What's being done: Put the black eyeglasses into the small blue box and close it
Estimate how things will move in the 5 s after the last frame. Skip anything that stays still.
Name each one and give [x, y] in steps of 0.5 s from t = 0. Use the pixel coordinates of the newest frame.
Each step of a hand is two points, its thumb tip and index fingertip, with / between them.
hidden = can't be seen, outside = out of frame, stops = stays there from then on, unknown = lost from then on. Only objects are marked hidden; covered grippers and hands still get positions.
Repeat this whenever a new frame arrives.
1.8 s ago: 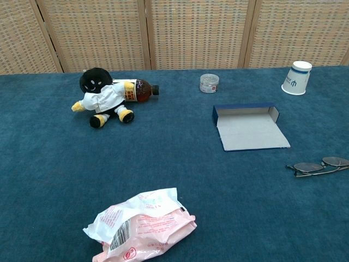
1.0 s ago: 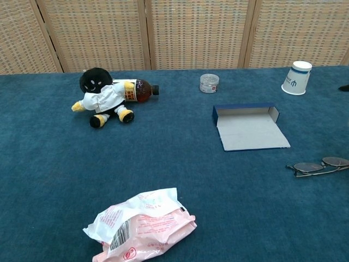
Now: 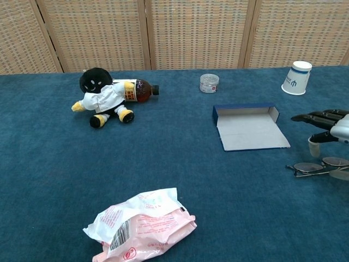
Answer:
black eyeglasses: [321, 166] [321, 166] [316, 159] [307, 143] [277, 100] [256, 108] [248, 116] [251, 121] stops
five-fingered robot hand: [330, 173]/[316, 157] [324, 171]/[318, 162] [316, 161]/[314, 154] [304, 143]/[305, 137] [272, 99]/[274, 94] [252, 106]/[254, 102] [244, 116]/[245, 111] [254, 119]/[240, 111] [260, 117]/[215, 91] [272, 137]/[243, 108] [265, 143]/[248, 119]

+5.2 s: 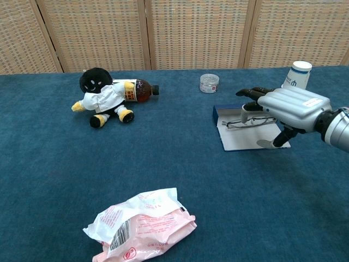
black eyeglasses: [249, 122] [249, 122] [249, 122] [249, 122] [247, 119] [246, 118] [247, 119] [252, 123] [262, 135] [271, 145] hidden
small blue box: [250, 127] [250, 127] [250, 127] [249, 126] [247, 120] [246, 117] [247, 116] [252, 121] [264, 135] [271, 145] [266, 145]
five-fingered robot hand: [257, 142]/[244, 122] [257, 146]/[243, 127] [258, 151]/[243, 133] [257, 152]/[243, 135] [254, 141]/[250, 132] [251, 134]/[248, 127] [252, 131]/[253, 126] [259, 130]/[262, 124] [277, 140]/[280, 134] [288, 150]/[290, 143] [277, 145]/[278, 136]

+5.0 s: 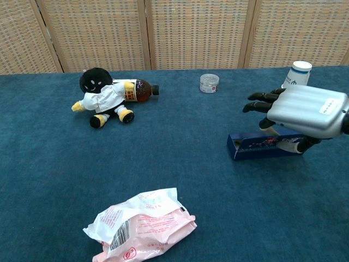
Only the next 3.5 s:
five-fingered robot hand: [277, 145]/[278, 136] [269, 137]/[268, 130] [271, 131]/[240, 106] [274, 141]/[233, 98] [276, 155]/[236, 118] [270, 158]/[244, 130] [277, 154]/[250, 119] [288, 146]/[246, 94]

